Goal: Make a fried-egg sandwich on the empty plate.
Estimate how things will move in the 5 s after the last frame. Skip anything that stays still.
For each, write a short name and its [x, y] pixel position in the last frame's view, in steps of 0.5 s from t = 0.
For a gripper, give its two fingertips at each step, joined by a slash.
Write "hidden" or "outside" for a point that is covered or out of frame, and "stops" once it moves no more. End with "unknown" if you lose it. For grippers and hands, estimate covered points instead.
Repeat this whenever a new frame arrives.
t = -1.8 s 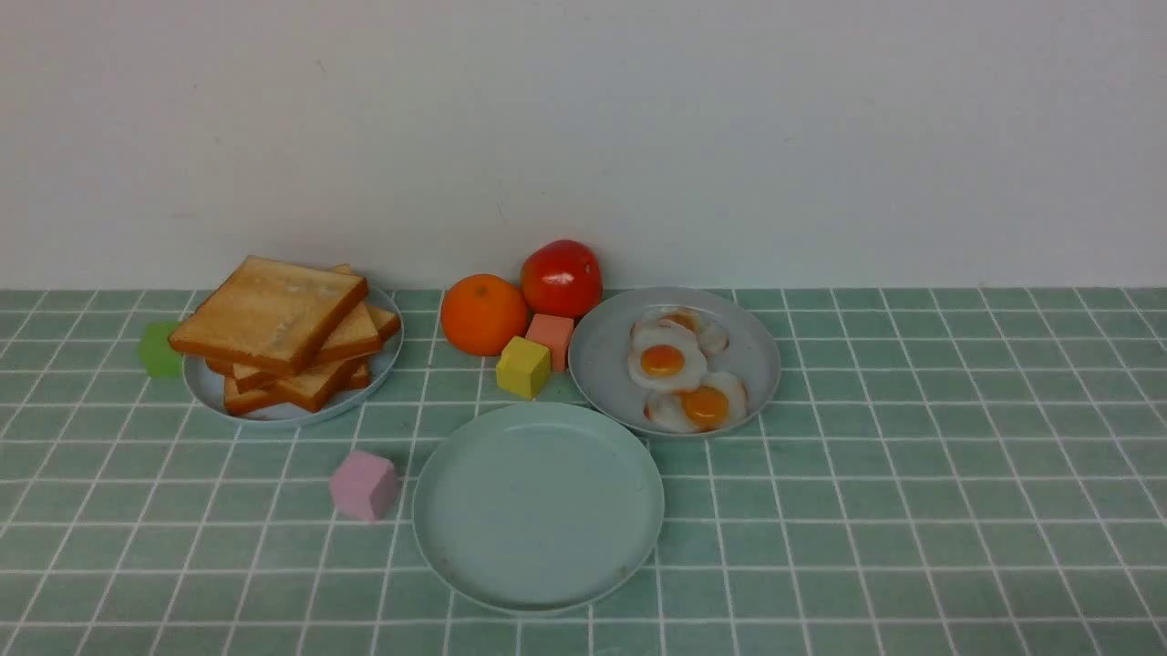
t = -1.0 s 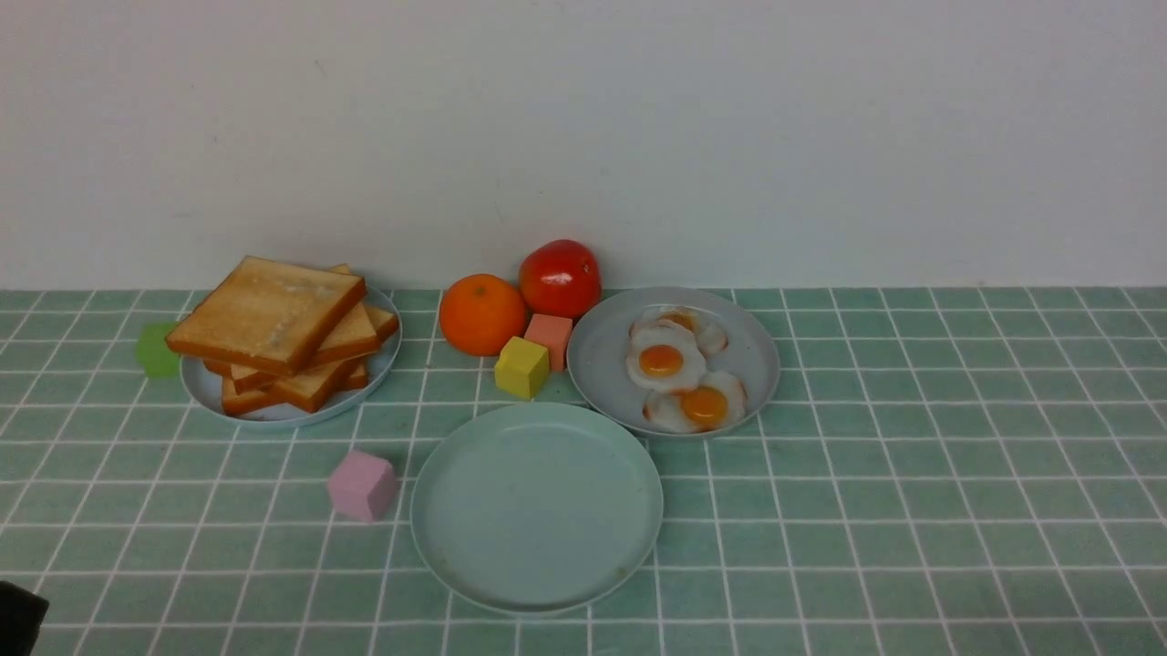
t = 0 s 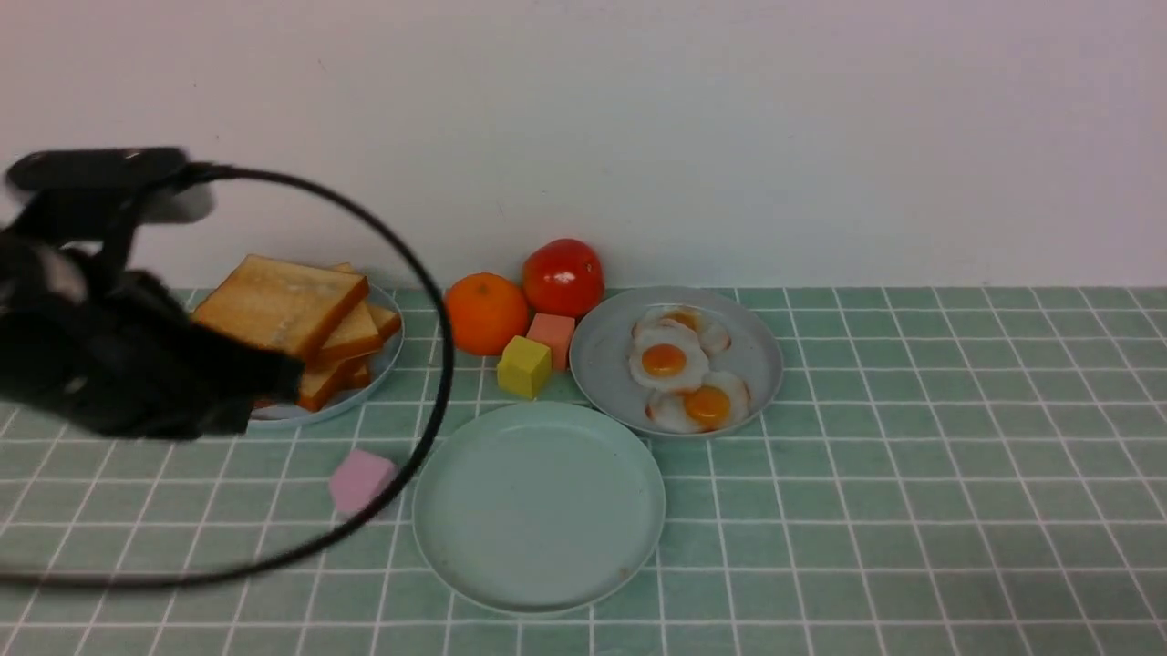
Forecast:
toast slice: [268, 313] [268, 316] [268, 319] [270, 315] [438, 399] [529, 464] [547, 502] stops
robot's left gripper: [233, 419]/[233, 419] [271, 312]/[273, 313] [284, 329]/[341, 347] [305, 327]/[309, 330] [450, 401]/[454, 405] [563, 496]/[571, 505] [534, 449]/[592, 503] [354, 350]/[354, 350] [277, 398]/[277, 398] [280, 370]/[280, 370] [280, 370]/[280, 370]
robot's right gripper: outside outside outside outside outside outside [1144, 512]/outside [827, 370]/[867, 381] [714, 330]/[745, 341] [689, 341]/[718, 351] [684, 338]/[713, 350]

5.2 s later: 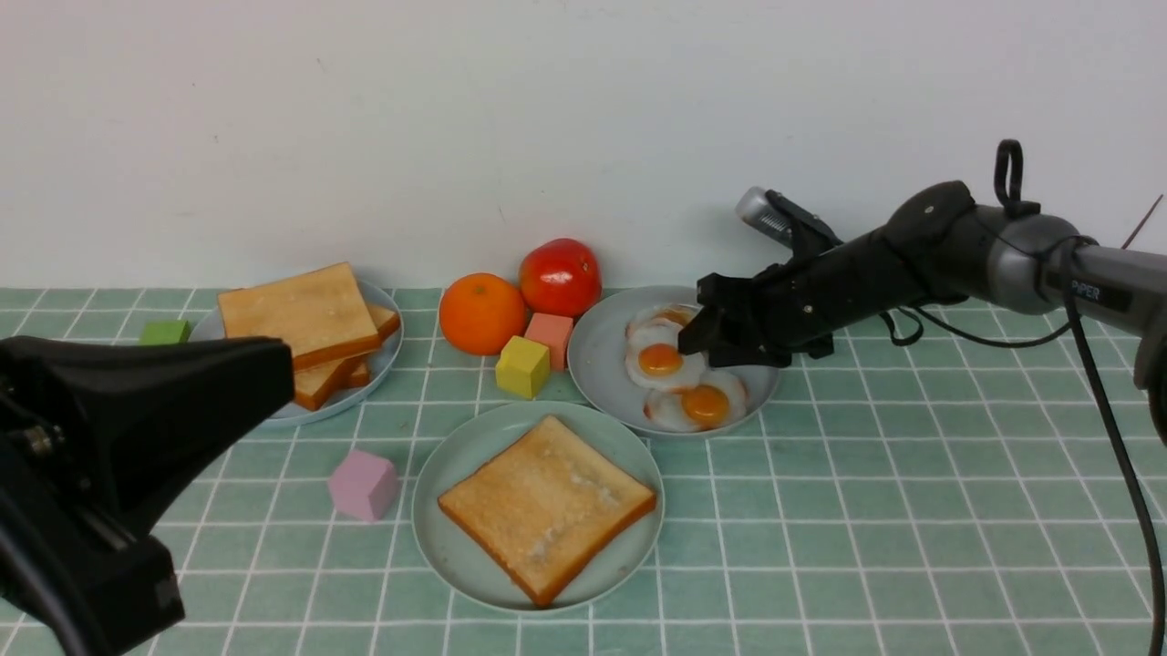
fried egg: [664, 359] [662, 361] [658, 361] [648, 362] [675, 325] [622, 373] [546, 462] [536, 493] [543, 499] stops
robot's left gripper: [280, 370]/[280, 370] [279, 369]/[281, 371] [278, 369]/[282, 371] [278, 369]/[283, 371] [251, 448]/[258, 452] [228, 474]/[235, 479] [220, 472]/[228, 477] [218, 470]/[228, 477] [243, 492]/[255, 499] [367, 411]/[367, 411] [292, 319]/[301, 325]
robot's right gripper: [682, 343]/[710, 355] [670, 345]/[698, 356] [674, 352]/[701, 361] [670, 348]/[676, 352] [695, 276]/[700, 279] [687, 322]/[692, 324] [542, 428]/[547, 429] [552, 459]/[559, 461] [593, 420]/[638, 425] [896, 371]/[897, 371] [1104, 494]/[1107, 492]

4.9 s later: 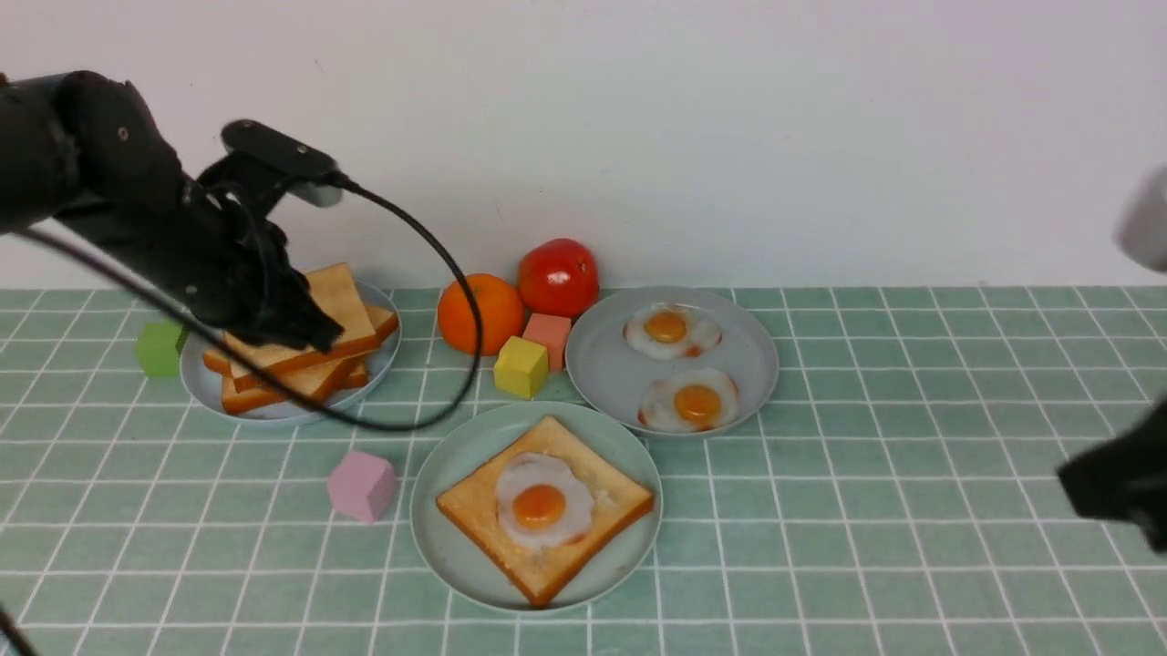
toast slice: [299, 321] [299, 322] [280, 323] [388, 386] [538, 471] [540, 485] stops
robot's left gripper: [306, 332]/[308, 334] [287, 325]/[319, 360] [305, 348]/[308, 352] [443, 334]/[448, 336] [578, 481]/[582, 485] [574, 503]/[600, 528] [581, 450]/[629, 480] [223, 440]/[223, 440] outside outside outside
robot's right gripper: [1078, 488]/[1081, 486] [1126, 486]/[1129, 484] [1110, 499]/[1114, 496] [1112, 512]/[1119, 508] [1105, 537]/[1113, 532] [1117, 543]/[1126, 537] [1121, 548]/[1130, 542] outside outside outside outside

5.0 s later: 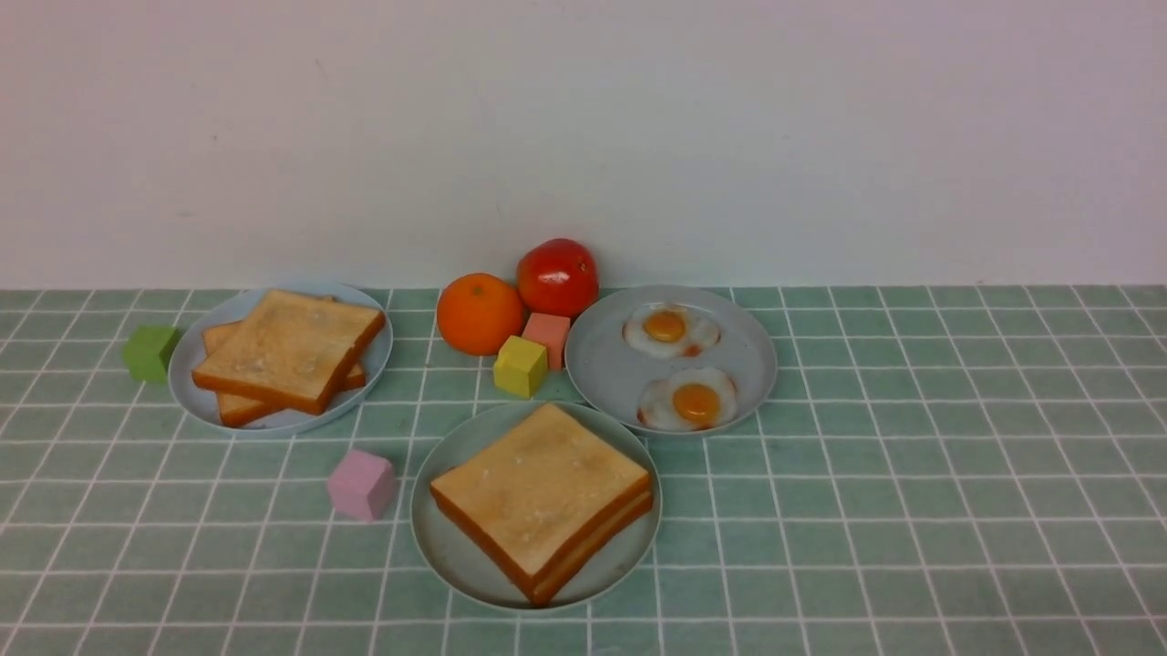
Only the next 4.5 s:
robot's left gripper: outside outside outside [54, 621]/[54, 621] outside stops

